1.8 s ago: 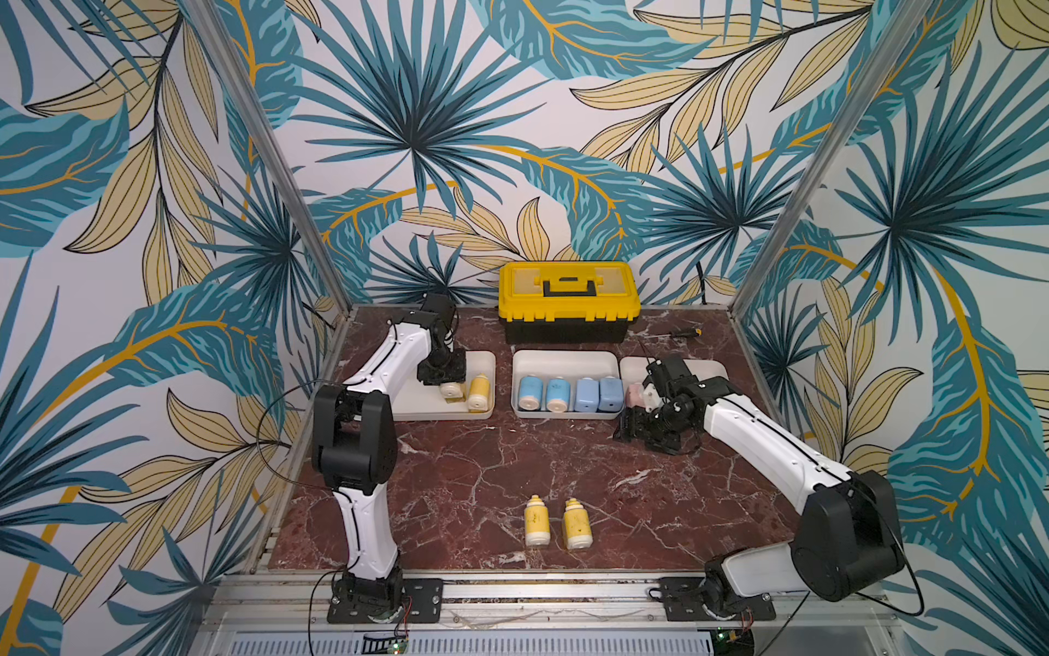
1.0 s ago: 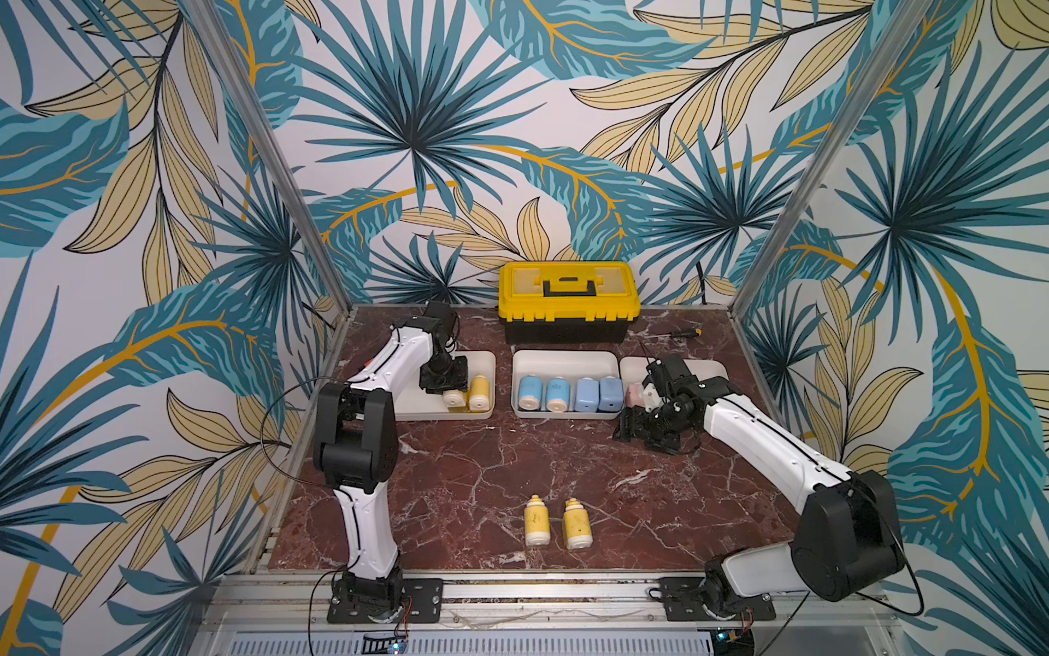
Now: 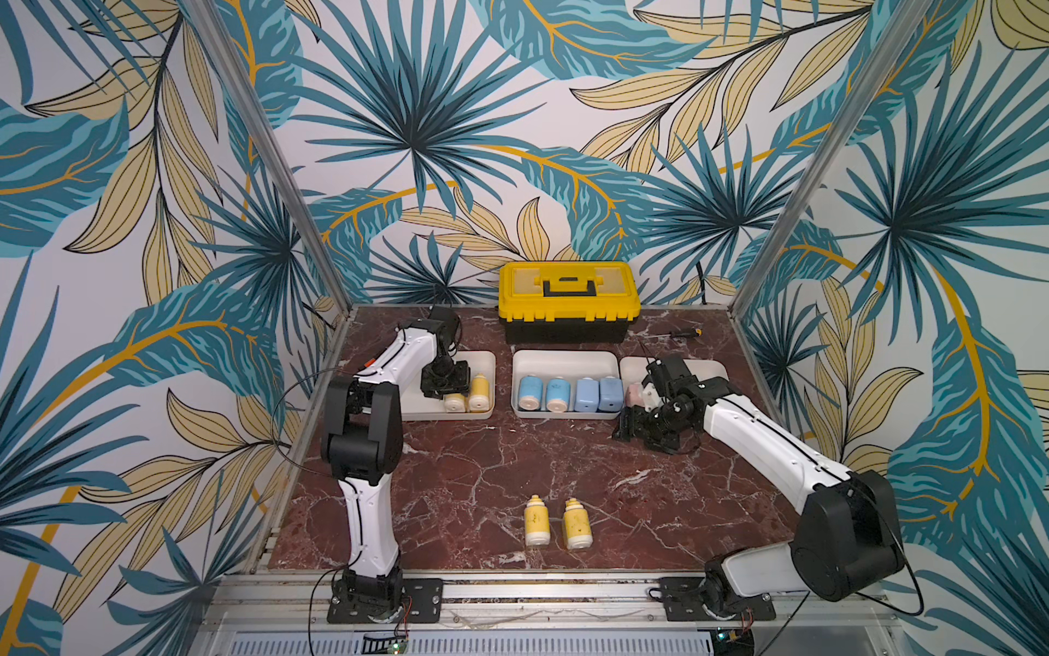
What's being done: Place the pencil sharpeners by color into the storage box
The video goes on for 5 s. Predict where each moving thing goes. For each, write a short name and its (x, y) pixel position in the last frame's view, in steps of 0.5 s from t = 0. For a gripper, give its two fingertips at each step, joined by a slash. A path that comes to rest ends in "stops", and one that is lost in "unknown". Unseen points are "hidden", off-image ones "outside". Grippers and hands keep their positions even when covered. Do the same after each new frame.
yellow pencil sharpener: (577, 523) (577, 523) (577, 523) (577, 523) (577, 523) (577, 523) (577, 523) (577, 523) (577, 523) (581, 514) (587, 482)
left gripper: (438, 397)/(469, 392) (436, 391)/(469, 386) (433, 391)/(463, 385) (438, 407)/(461, 399) (436, 442)/(460, 434) (432, 450)/(458, 442) stops
right gripper: (613, 436)/(643, 444) (613, 436)/(643, 444) (616, 437)/(643, 445) (620, 440)/(645, 449) (603, 495)/(631, 498) (573, 512)/(607, 513) (559, 520)/(597, 520) (559, 528)/(598, 528) (561, 530)/(595, 529) (566, 520)/(597, 519) (573, 484)/(604, 484)

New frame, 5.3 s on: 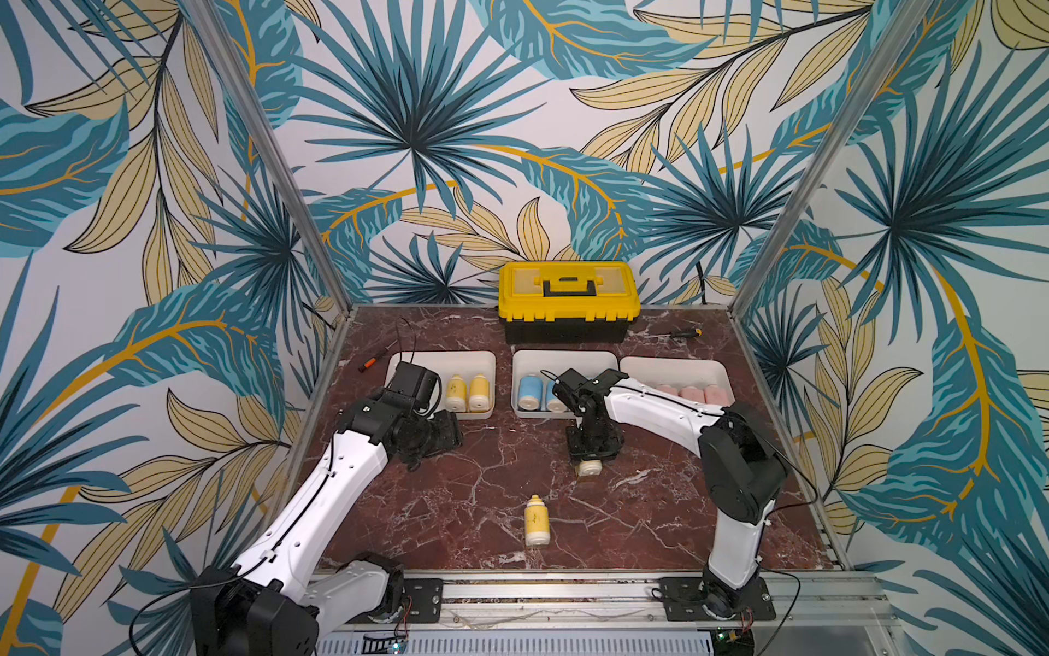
yellow pencil sharpener: (536, 520) (536, 520) (536, 520) (536, 520) (536, 520) (536, 520) (533, 520) (523, 509) (511, 492) (478, 442) (440, 380)
left gripper: (431, 453)/(457, 444) (437, 455)/(465, 448) (472, 470)/(502, 465) (517, 500)/(552, 501) (518, 519)/(558, 520) (519, 529)/(554, 529) (518, 528)/(549, 528) (509, 514)/(540, 513) (496, 493)/(527, 490) (464, 445)/(494, 441) (427, 385)/(455, 380)
right gripper: (574, 456)/(605, 456) (569, 451)/(607, 451) (573, 441)/(610, 442) (611, 425)/(640, 431) (632, 438)/(659, 443) (633, 441)/(661, 447) (633, 440)/(661, 447) (631, 437)/(659, 444) (630, 433)/(657, 440) (623, 426)/(653, 434) (615, 420)/(645, 427)

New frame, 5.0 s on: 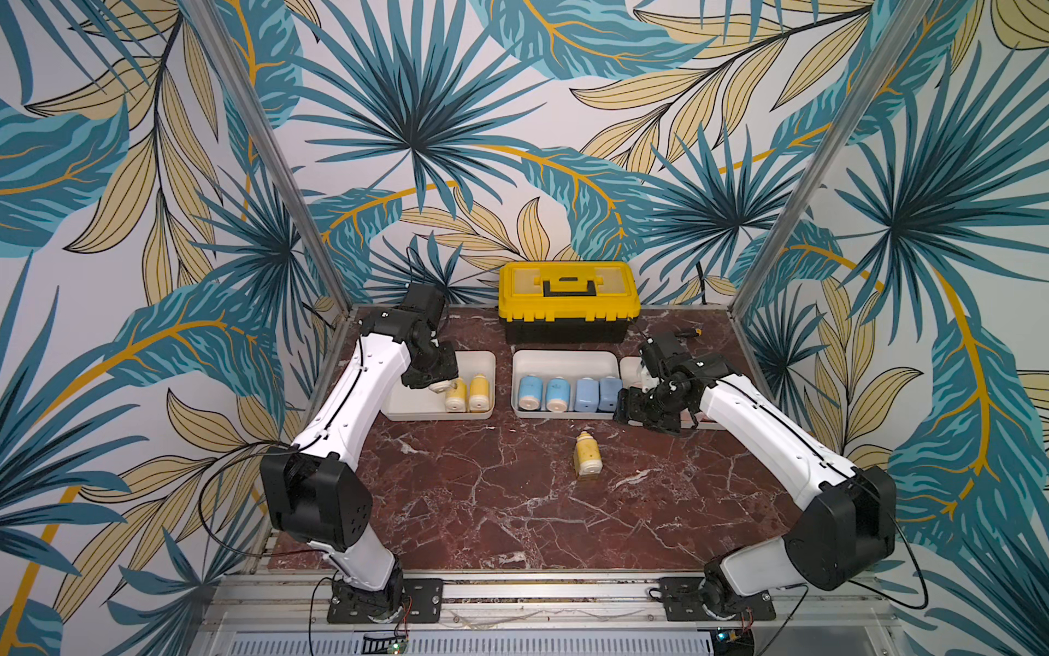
left gripper: (425, 380)/(452, 376) (414, 367)/(440, 362) (411, 374)/(437, 370) (413, 387)/(439, 382) (415, 395)/(441, 389) (416, 396)/(442, 390) (415, 397)/(445, 389) (412, 387)/(444, 379) (410, 368)/(439, 360) (430, 391)/(457, 385) (419, 410)/(446, 404)
right gripper: (615, 420)/(644, 426) (612, 418)/(641, 426) (610, 420)/(640, 428) (608, 421)/(638, 430) (608, 423)/(638, 431) (608, 423)/(638, 431) (608, 423)/(638, 431) (607, 425)/(636, 433) (602, 430)/(632, 437) (582, 442)/(617, 445) (572, 448)/(610, 450)

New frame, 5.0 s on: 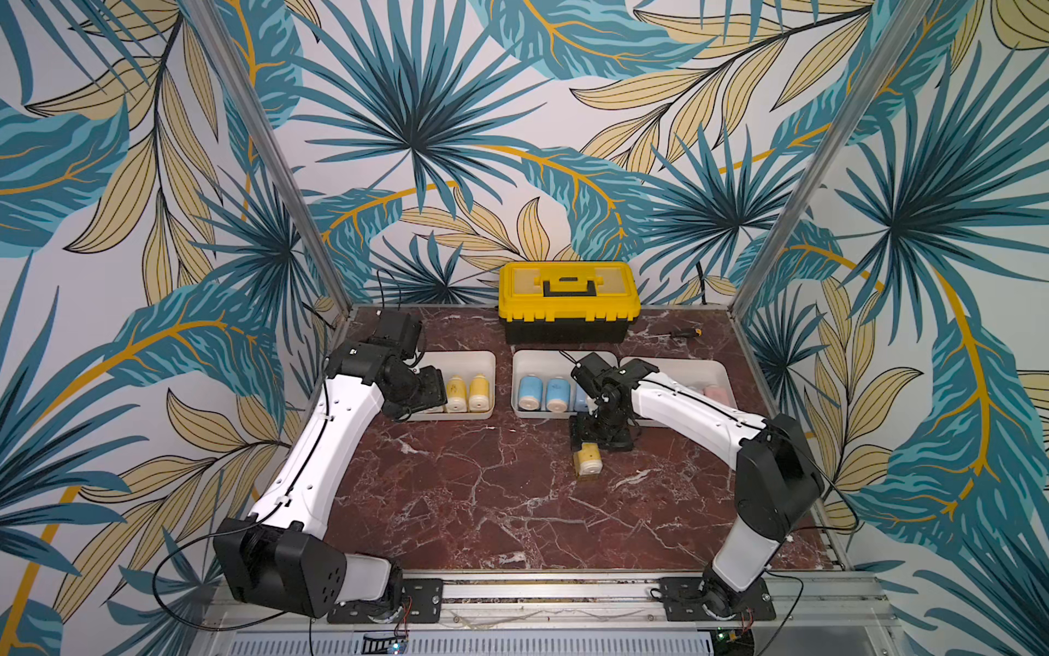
yellow pencil sharpener: (588, 453) (588, 453) (586, 454) (561, 447) (515, 452) stops
left gripper: (420, 410)/(446, 403) (416, 412)/(443, 405) (413, 412)/(440, 405) (410, 415)/(436, 407) (406, 420)/(431, 411) (405, 423)/(431, 413) (406, 424)/(432, 414) (411, 431)/(438, 420) (436, 441)/(465, 432) (477, 444)/(510, 438) (485, 448)/(521, 442)
right gripper: (572, 448)/(610, 449) (572, 454)/(608, 454) (572, 453)/(603, 453) (546, 449)/(577, 446) (501, 453)/(532, 448) (497, 455)/(528, 450) (495, 456)/(530, 451) (491, 448)/(530, 443) (518, 429)/(553, 428) (576, 420)/(608, 424) (587, 421)/(619, 425)

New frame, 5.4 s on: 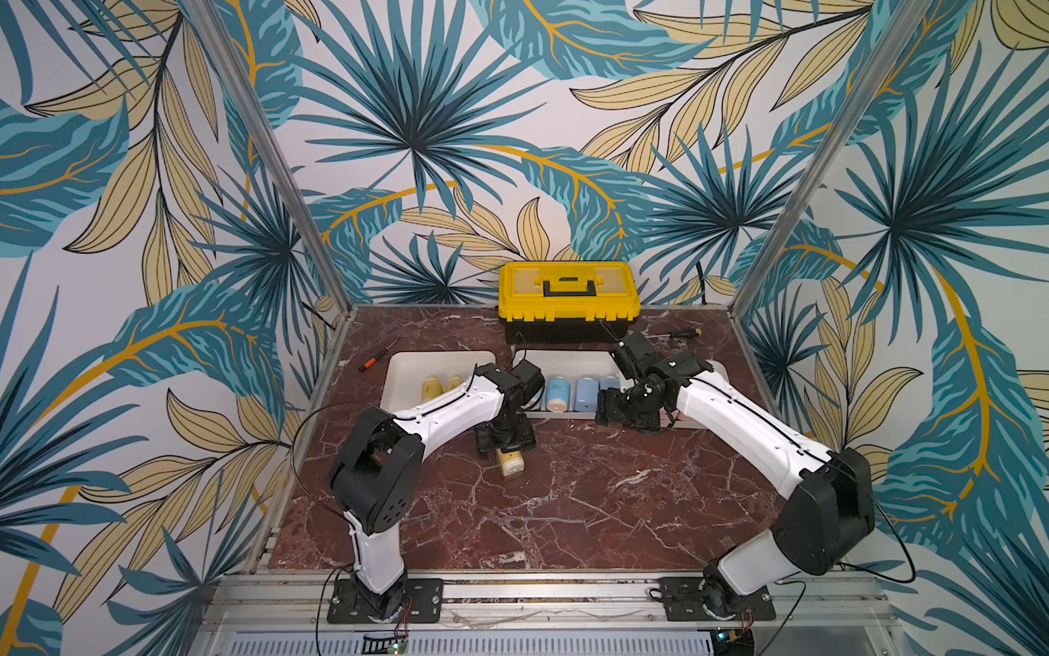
yellow pencil sharpener: (510, 454) (508, 454) (507, 454) (492, 426) (422, 376) (396, 364) (400, 376) (404, 386) (407, 394) stops
left gripper: (492, 451)/(529, 446) (492, 452)/(526, 448) (492, 454)/(523, 450) (477, 431)/(506, 425) (413, 381)/(439, 377) (386, 368)/(412, 365) (387, 377)/(415, 373) (392, 387)/(418, 382) (394, 396)/(420, 391) stops

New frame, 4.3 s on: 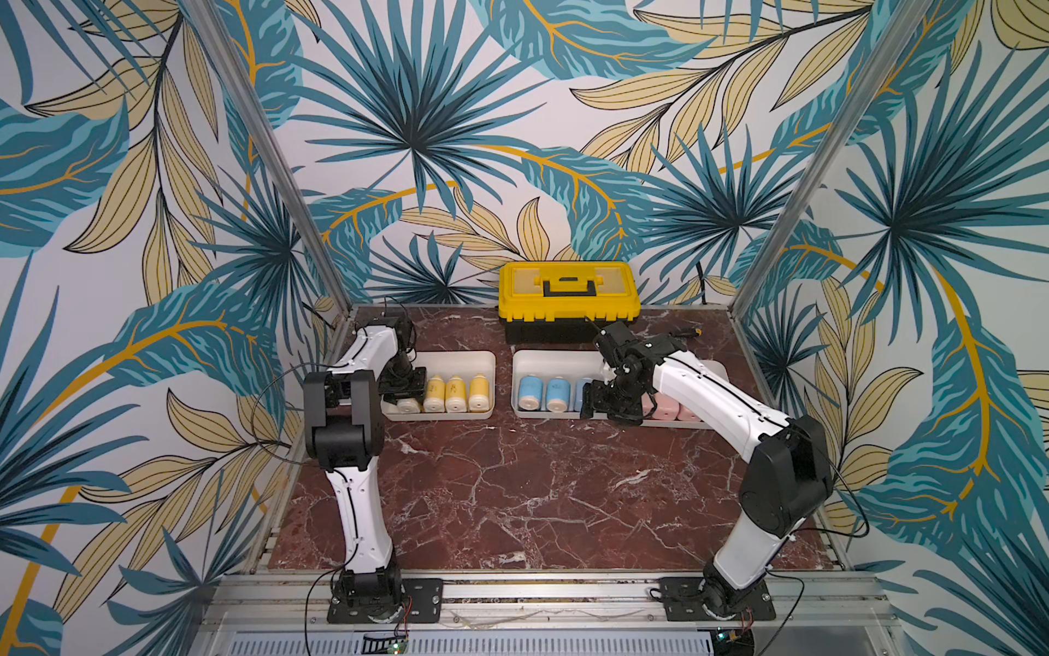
left gripper: (395, 399)/(421, 394) (394, 396)/(423, 391) (392, 394)/(424, 389) (385, 371)/(415, 368) (378, 358)/(405, 351) (384, 385)/(406, 377) (388, 407)/(409, 398) (392, 414)/(413, 405) (393, 409)/(414, 401) (384, 388)/(405, 378) (376, 367)/(396, 355)
right gripper: (582, 415)/(613, 420) (581, 415)/(612, 420) (580, 415)/(612, 420) (580, 415)/(611, 420) (587, 403)/(615, 409) (620, 398)/(644, 404) (646, 399)/(668, 402) (662, 402)/(683, 403) (670, 404)/(690, 404) (670, 399)/(689, 402) (669, 393)/(687, 399)

